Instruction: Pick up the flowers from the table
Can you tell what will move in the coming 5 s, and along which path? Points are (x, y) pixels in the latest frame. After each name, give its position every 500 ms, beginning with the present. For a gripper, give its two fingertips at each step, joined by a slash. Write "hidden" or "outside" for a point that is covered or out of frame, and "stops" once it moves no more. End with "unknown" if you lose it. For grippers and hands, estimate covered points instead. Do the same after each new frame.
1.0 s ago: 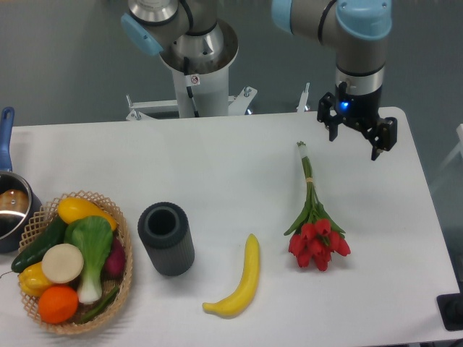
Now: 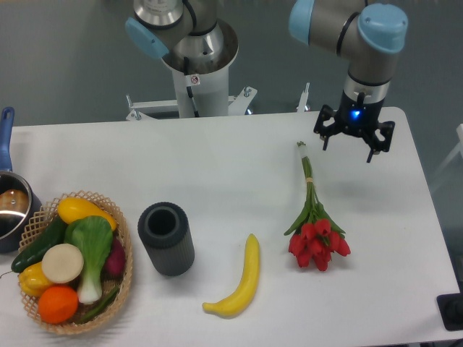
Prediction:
red tulip bouquet: (315, 220) (315, 220) (315, 220) (315, 220) (314, 220) (313, 220) (310, 220) (306, 209) (301, 195) (289, 176) (264, 147)
gripper: (365, 159)/(325, 148) (347, 172)/(309, 162) (336, 187)/(300, 176) (327, 197)/(293, 185) (321, 197)/(297, 189) (317, 197)/(303, 192) (319, 195)/(309, 191) (325, 185)/(314, 182) (322, 176)/(307, 174) (289, 165)/(271, 160) (266, 160)/(249, 151)

